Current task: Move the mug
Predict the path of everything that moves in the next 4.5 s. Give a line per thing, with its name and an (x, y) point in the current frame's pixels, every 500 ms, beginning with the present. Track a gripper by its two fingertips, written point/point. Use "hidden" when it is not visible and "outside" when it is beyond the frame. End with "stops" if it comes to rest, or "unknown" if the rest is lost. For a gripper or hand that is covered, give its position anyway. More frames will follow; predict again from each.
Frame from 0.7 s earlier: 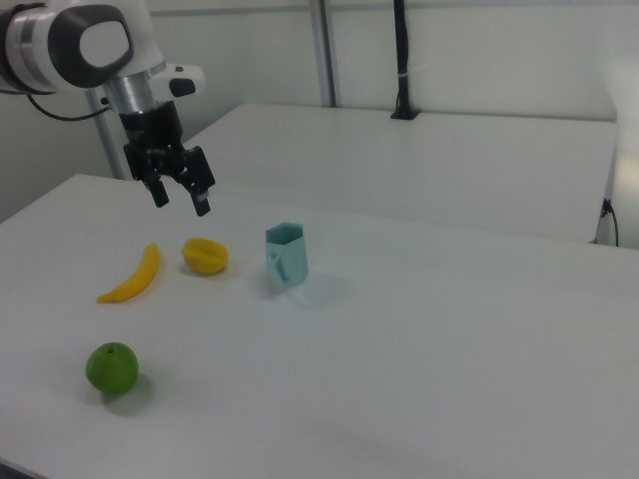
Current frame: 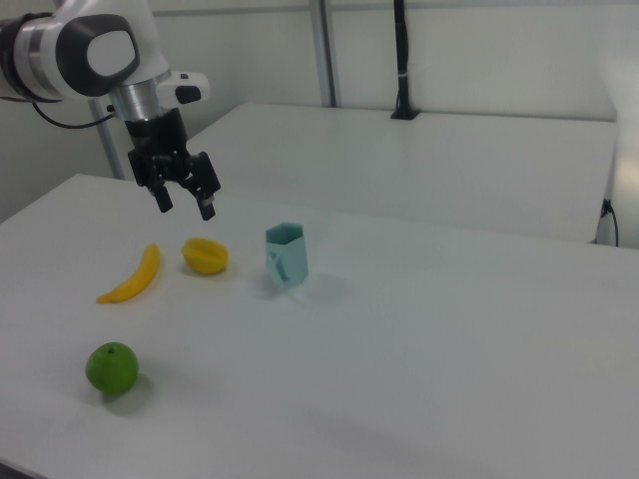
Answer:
light blue hexagonal mug: (287, 254) (287, 254) (287, 254) (288, 247) (289, 239) (279, 252) (261, 278) (243, 304) (237, 313) (237, 313)
black robot gripper: (166, 210)/(208, 218) (203, 233)/(244, 241) (238, 256)/(279, 262) (252, 257)/(280, 262) (266, 259)/(282, 262) (257, 274)/(272, 278) (234, 299)/(255, 304) (210, 323)/(238, 331) (186, 280)/(224, 288) (174, 234)/(218, 242)

